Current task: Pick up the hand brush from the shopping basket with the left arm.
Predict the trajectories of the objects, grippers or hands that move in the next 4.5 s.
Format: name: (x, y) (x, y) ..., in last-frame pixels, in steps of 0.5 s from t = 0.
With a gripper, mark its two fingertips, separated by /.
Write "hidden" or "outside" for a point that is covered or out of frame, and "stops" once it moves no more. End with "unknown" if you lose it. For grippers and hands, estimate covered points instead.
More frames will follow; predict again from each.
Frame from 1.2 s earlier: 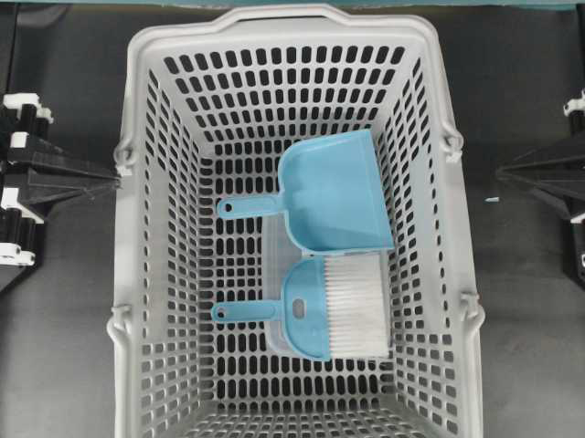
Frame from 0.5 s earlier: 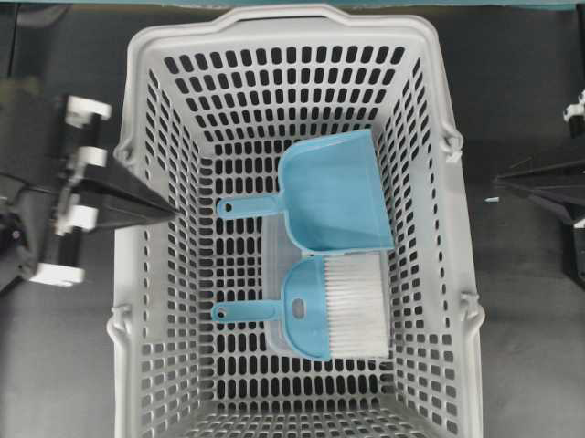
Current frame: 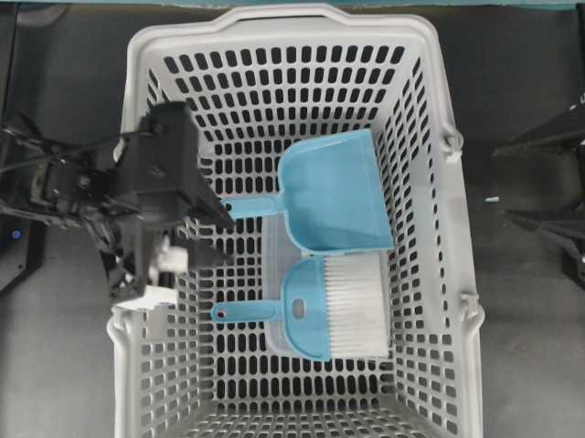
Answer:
blue hand brush: (316, 308) (316, 308) (316, 308) (316, 308) (315, 311) (321, 312) (341, 290) (346, 285) (349, 288) (351, 290)
robot's left gripper: (239, 224)/(237, 271) (258, 255)/(257, 326) (259, 280)/(260, 345) (257, 284)/(258, 346) (259, 308)/(259, 329) (267, 309)/(267, 332) (279, 282)/(277, 312) (282, 273)/(279, 305) (286, 276)/(283, 307) (292, 278)/(289, 309)
robot's right gripper: (520, 233)/(510, 153) (530, 246)/(516, 166) (534, 254)/(517, 174) (534, 255)/(517, 175) (531, 256)/(514, 177) stops

